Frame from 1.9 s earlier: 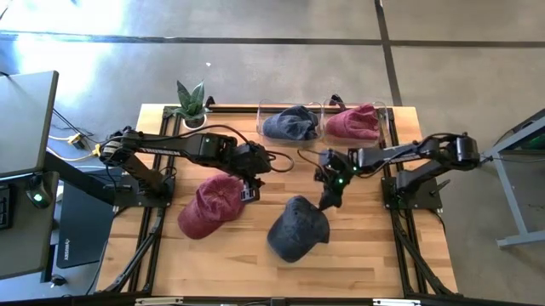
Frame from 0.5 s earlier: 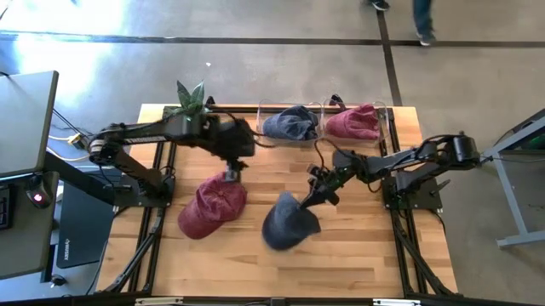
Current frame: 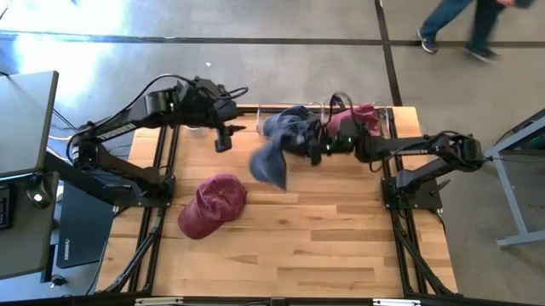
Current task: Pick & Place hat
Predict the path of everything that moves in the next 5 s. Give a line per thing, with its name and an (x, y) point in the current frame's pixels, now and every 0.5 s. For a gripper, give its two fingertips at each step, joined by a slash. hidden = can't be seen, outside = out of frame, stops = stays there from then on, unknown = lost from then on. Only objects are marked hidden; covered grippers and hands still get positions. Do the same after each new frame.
dark blue baseball cap: (272, 162) (298, 107) (294, 115) (293, 117) (293, 117) (292, 117) (289, 116) (288, 115) (290, 118) (290, 120) (291, 127)
robot's left gripper: (244, 115)/(246, 126) (247, 101)/(249, 112) (253, 94)/(256, 105) (261, 106)/(264, 115) (263, 110)/(269, 116) (261, 111)/(267, 116) (263, 110)/(267, 116) (265, 112)/(269, 118) (265, 112)/(269, 118) (277, 94)/(277, 94) (297, 121)/(297, 121)
robot's right gripper: (280, 149)/(280, 149) (292, 94)/(292, 94) (290, 102)/(291, 102) (301, 118)/(301, 117) (311, 115)/(313, 112) (300, 153)/(300, 151) (293, 145)/(293, 145) (299, 134)/(299, 134) (296, 122)/(296, 122) (300, 100)/(300, 100) (302, 106)/(302, 106)

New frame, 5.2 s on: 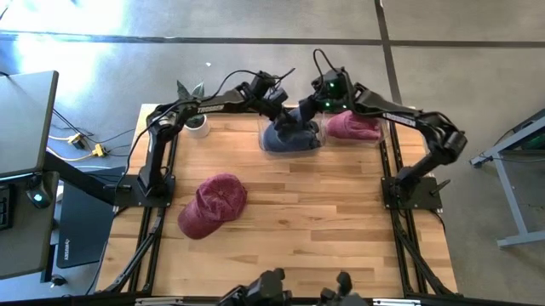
dark blue baseball cap: (291, 131) (291, 133) (290, 134) (291, 138) (293, 147) (294, 151) (293, 172) (293, 175) (293, 173) (293, 173) (288, 152)
clear plastic bin: (291, 132) (291, 135) (290, 138) (291, 140) (293, 147) (293, 152) (293, 169) (293, 173) (293, 171) (293, 171) (287, 152)
folded blue cap: (291, 135) (291, 138) (290, 140) (291, 143) (293, 151) (294, 156) (293, 174) (293, 178) (293, 176) (293, 176) (287, 154)
robot's left gripper: (296, 121)/(297, 121) (271, 123)/(271, 123) (276, 114)/(276, 114) (293, 116)/(293, 116) (299, 131)/(299, 131) (280, 134)/(280, 134) (274, 142)/(274, 142) (274, 144)/(274, 144) (271, 133)/(271, 133) (267, 135)/(267, 135) (244, 129)/(244, 129)
robot's right gripper: (300, 102)/(300, 102) (292, 114)/(292, 114) (297, 112)/(297, 112) (301, 102)/(301, 102) (300, 105)/(300, 105) (295, 123)/(295, 123) (298, 156)/(298, 156) (301, 162)/(301, 162) (309, 142)/(309, 142) (298, 172)/(298, 172) (290, 158)/(290, 158)

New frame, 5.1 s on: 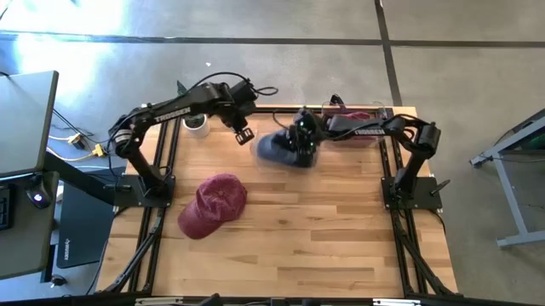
dark blue baseball cap: (287, 146) (284, 127) (285, 127) (268, 121) (266, 121) (267, 121) (267, 121) (267, 121) (265, 116) stops
clear plastic bin: (286, 148) (284, 128) (284, 129) (266, 126) (264, 125) (265, 126) (265, 126) (265, 126) (263, 122) stops
folded blue cap: (286, 149) (284, 130) (284, 131) (267, 127) (265, 127) (266, 127) (266, 127) (266, 127) (264, 123) stops
robot's left gripper: (243, 126)/(243, 126) (245, 123)/(245, 123) (248, 117)/(248, 117) (248, 132)/(248, 132) (254, 148)/(254, 148) (287, 147)/(287, 147) (293, 135)/(293, 135) (291, 161)/(291, 161) (294, 135)/(294, 135) (293, 142)/(293, 142) (239, 186)/(239, 187)
robot's right gripper: (289, 149)/(289, 149) (289, 121)/(289, 121) (317, 143)/(317, 143) (303, 125)/(303, 125) (307, 122)/(307, 122) (321, 124)/(321, 124) (344, 134)/(344, 134) (340, 152)/(340, 152) (339, 158)/(339, 158) (340, 157)/(340, 157) (343, 152)/(343, 152)

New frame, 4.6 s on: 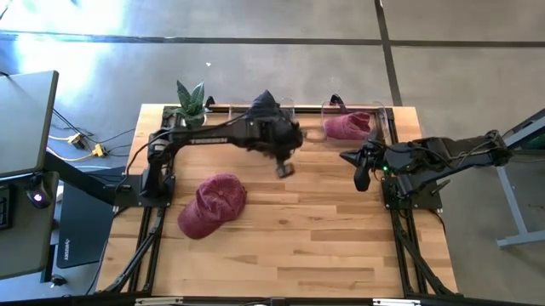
maroon baseball cap: (213, 206) (213, 206) (215, 207) (218, 208) (218, 208) (219, 208) (223, 204) (231, 197) (240, 191) (248, 184) (266, 178)
robot's left gripper: (288, 151)/(288, 151) (230, 187)/(231, 190) (194, 192)/(202, 198) (280, 188)/(284, 190) (211, 217)/(218, 223) (173, 237)/(189, 246) (185, 236)/(202, 237) (212, 208)/(220, 208) (216, 213)/(220, 212) (221, 199)/(228, 195) (239, 181)/(239, 181)
robot's right gripper: (340, 155)/(340, 155) (344, 152)/(344, 152) (347, 144)/(347, 144) (343, 151)/(343, 151) (341, 150)/(341, 150) (339, 149)/(339, 149) (336, 148)/(336, 148) (331, 146)/(331, 146) stops

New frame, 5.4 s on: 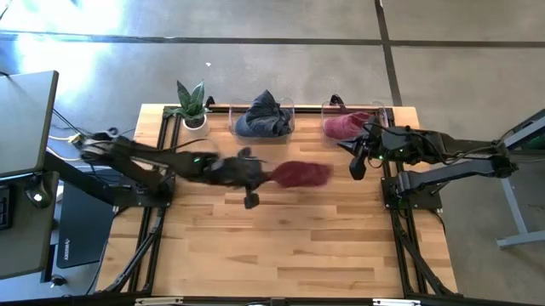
maroon baseball cap: (300, 174) (300, 171) (277, 211) (273, 218) (283, 200) (288, 193) (288, 195) (285, 202) (277, 216) stops
robot's left gripper: (271, 176)/(271, 177) (289, 180)/(288, 182) (259, 211)/(255, 222) (238, 194)/(241, 203) (229, 209)/(232, 213) (261, 178)/(263, 181) (270, 150)/(270, 156) (257, 152)/(259, 158) (248, 157)/(249, 163) (240, 158)/(240, 164) (234, 187)/(234, 193)
robot's right gripper: (337, 143)/(337, 143) (338, 151)/(338, 151) (334, 153)/(334, 153) (296, 189)/(299, 180) (294, 180)/(294, 179) (300, 161)/(300, 161) (297, 143)/(297, 143) (287, 182)/(289, 178) (288, 202)/(290, 199) (299, 179)/(300, 179) (315, 183)/(322, 181)

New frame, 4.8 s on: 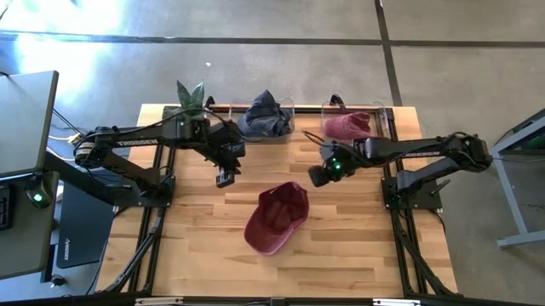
maroon baseball cap: (277, 218) (277, 218) (279, 218) (281, 218) (290, 214) (289, 195) (289, 195) (289, 195) (285, 207) (286, 217) (291, 223)
robot's left gripper: (240, 166)/(241, 173) (227, 215)/(227, 220) (242, 219)/(247, 224) (261, 226)/(263, 230) (287, 187)/(285, 192) (270, 181)/(268, 191) (234, 196)/(235, 204) (231, 207)/(232, 215) (238, 197)/(241, 205) stops
robot's right gripper: (314, 181)/(318, 180) (310, 182)/(317, 179) (320, 196)/(324, 191) (334, 205)/(337, 200) (336, 212)/(340, 208) (305, 203)/(310, 201) (283, 176)/(287, 174) (283, 177)/(288, 172) (291, 177)/(292, 177) (309, 205)/(316, 205) (297, 234)/(297, 223)

